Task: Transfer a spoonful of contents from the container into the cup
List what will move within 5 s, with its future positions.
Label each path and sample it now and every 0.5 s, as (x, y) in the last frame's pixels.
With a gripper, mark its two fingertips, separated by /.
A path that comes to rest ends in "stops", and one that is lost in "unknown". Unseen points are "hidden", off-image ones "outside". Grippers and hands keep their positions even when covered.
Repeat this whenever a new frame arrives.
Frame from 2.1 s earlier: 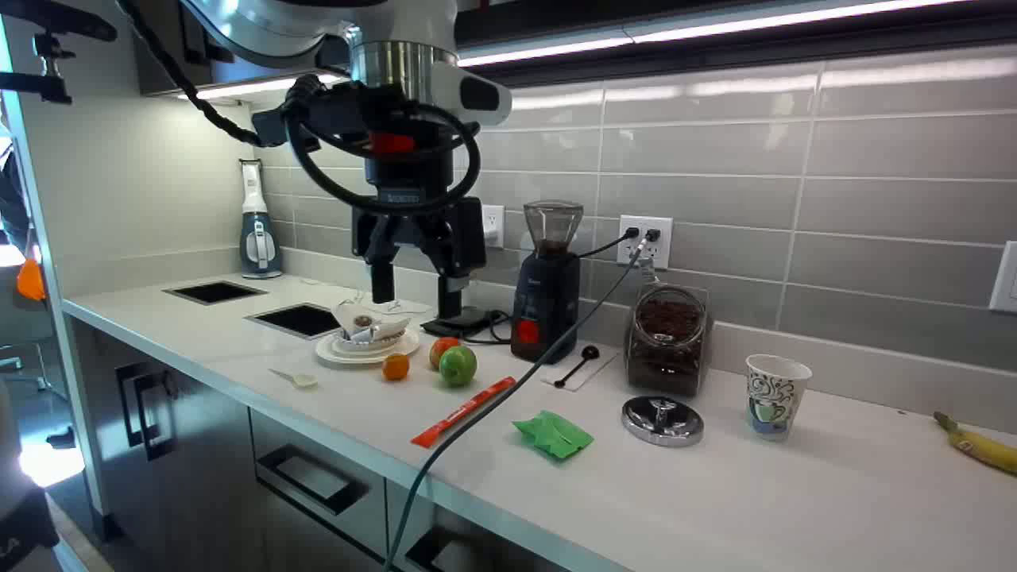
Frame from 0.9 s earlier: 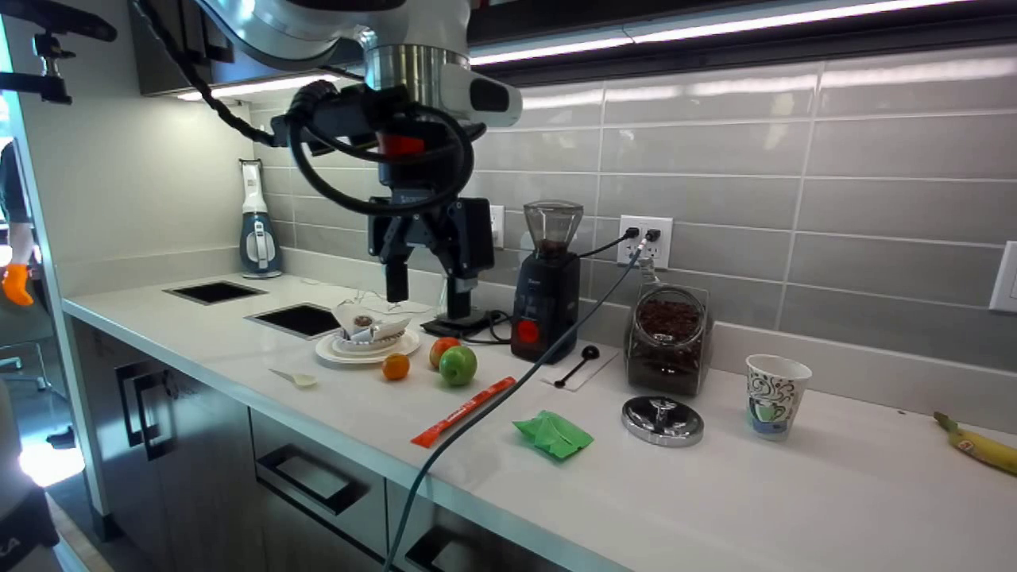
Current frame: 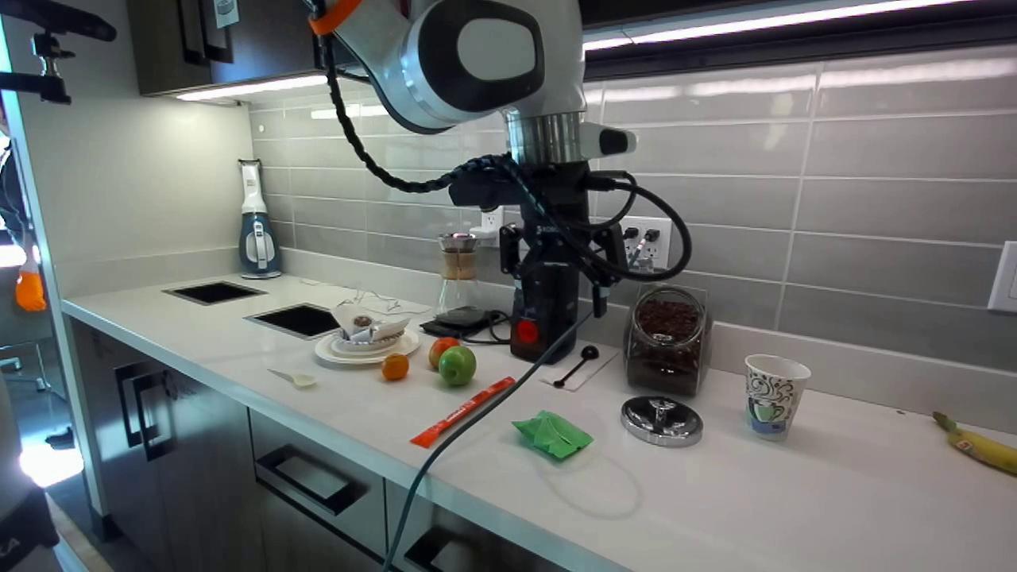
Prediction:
gripper: (598, 314)/(533, 307) (599, 309)/(535, 302) (632, 318)/(573, 309) (664, 321)/(606, 315) (685, 318)/(629, 318) (690, 311)/(638, 323) (697, 304)/(646, 323) (693, 297)/(650, 328) (690, 309)/(651, 342) (696, 318)/(661, 353) (701, 326)/(674, 356)

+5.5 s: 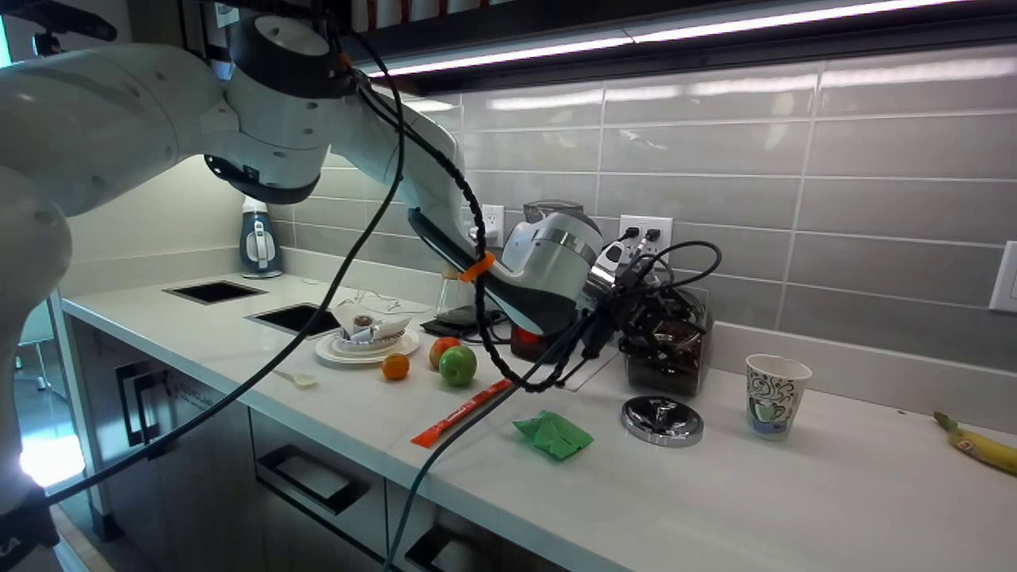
gripper: (700, 332)/(680, 357) (695, 328)/(673, 356) (687, 332)/(673, 351) (680, 342)/(677, 346) (679, 344)/(678, 345) (678, 327)/(677, 329) (665, 327)/(664, 328) (665, 341)/(664, 343) stops

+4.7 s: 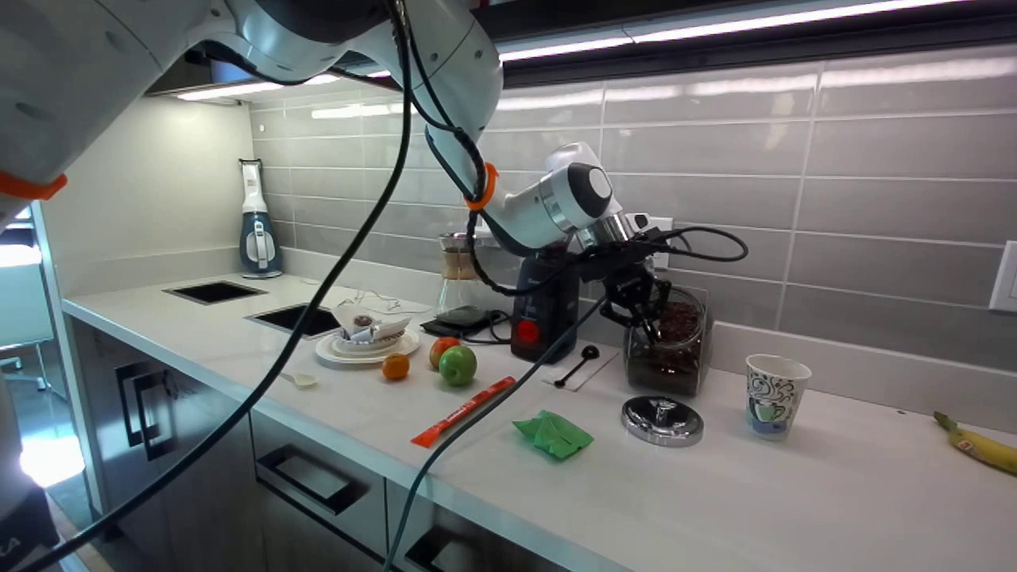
gripper: (657, 341)/(655, 342) (667, 342)/(665, 343) (668, 341)/(666, 341) (672, 341)/(670, 341) (676, 342)/(674, 342) (681, 340)/(679, 341) (682, 338)/(680, 339) (679, 336)/(677, 337) (675, 337)/(674, 339) (675, 337)/(674, 338) (670, 326)/(669, 328)

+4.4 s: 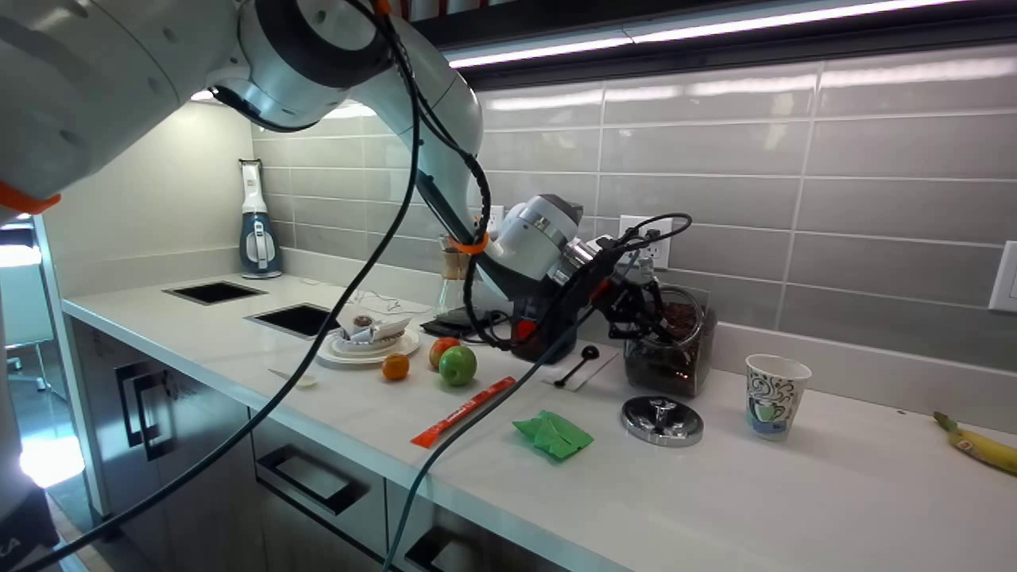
small dark scoop: (669, 337) (666, 332) (662, 328) (660, 325) (664, 325) (678, 320) (699, 316) (719, 317) (738, 322) (751, 331) (758, 340)
gripper: (675, 337)/(674, 339) (671, 328)/(670, 330) (663, 320)/(662, 322) (662, 324)/(661, 326) (664, 326)/(663, 328) (681, 321)/(680, 323) (701, 319)/(700, 321) (719, 320)/(718, 322) (744, 325)/(742, 327) (755, 336)/(753, 338) (766, 350)/(764, 352)

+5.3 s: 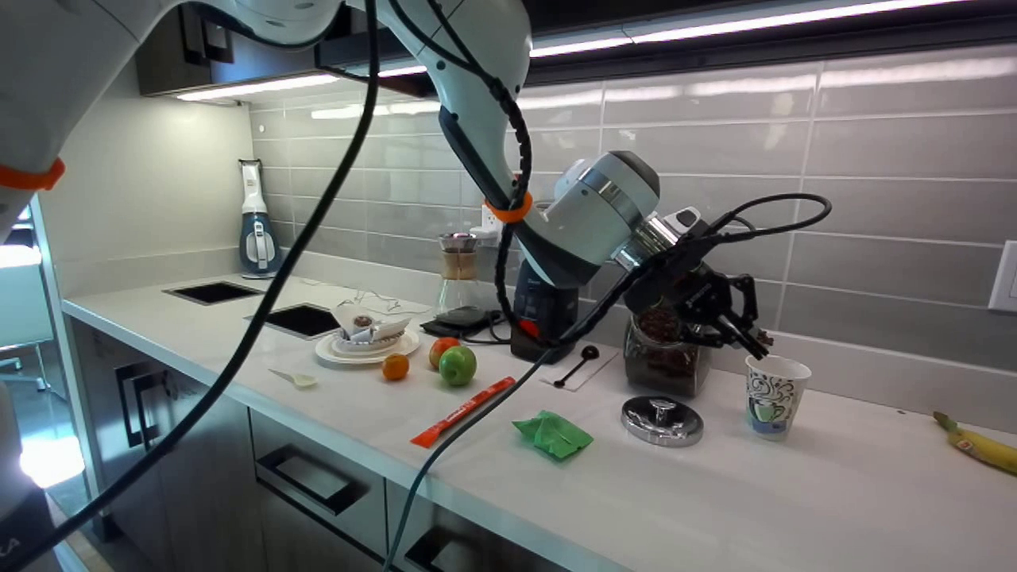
gripper: (765, 352)/(763, 354) (762, 358)/(760, 359) (762, 362)/(760, 363) (763, 365)/(761, 366) (764, 364)/(761, 365) (763, 366)/(760, 366) (762, 370)/(759, 371) (761, 371)/(758, 371) (761, 370)/(758, 370) (758, 370)/(755, 370) (750, 369)/(748, 369)

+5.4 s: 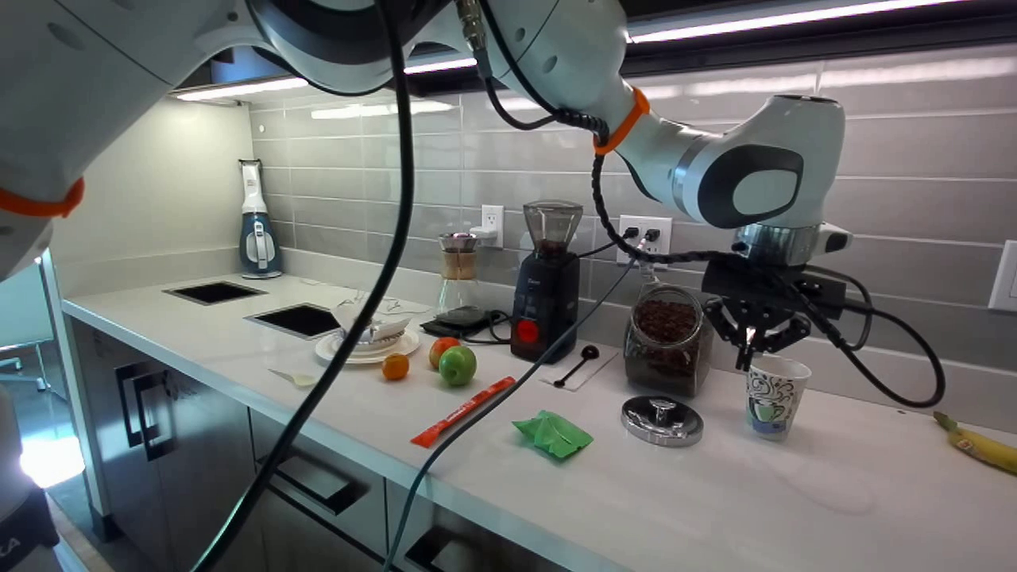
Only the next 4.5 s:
small dark scoop: (747, 353) (751, 351) (748, 351) (748, 350) (756, 343) (758, 342) (756, 342) (764, 348) (774, 357) (762, 363)
gripper: (746, 370)/(743, 369) (751, 368)/(749, 367) (748, 368)/(746, 367) (748, 369)/(746, 368) (754, 361)/(751, 360) (752, 360)/(750, 358) (750, 360)/(748, 359) (753, 366)/(751, 365) (779, 372)/(776, 372) (767, 377)/(764, 377)

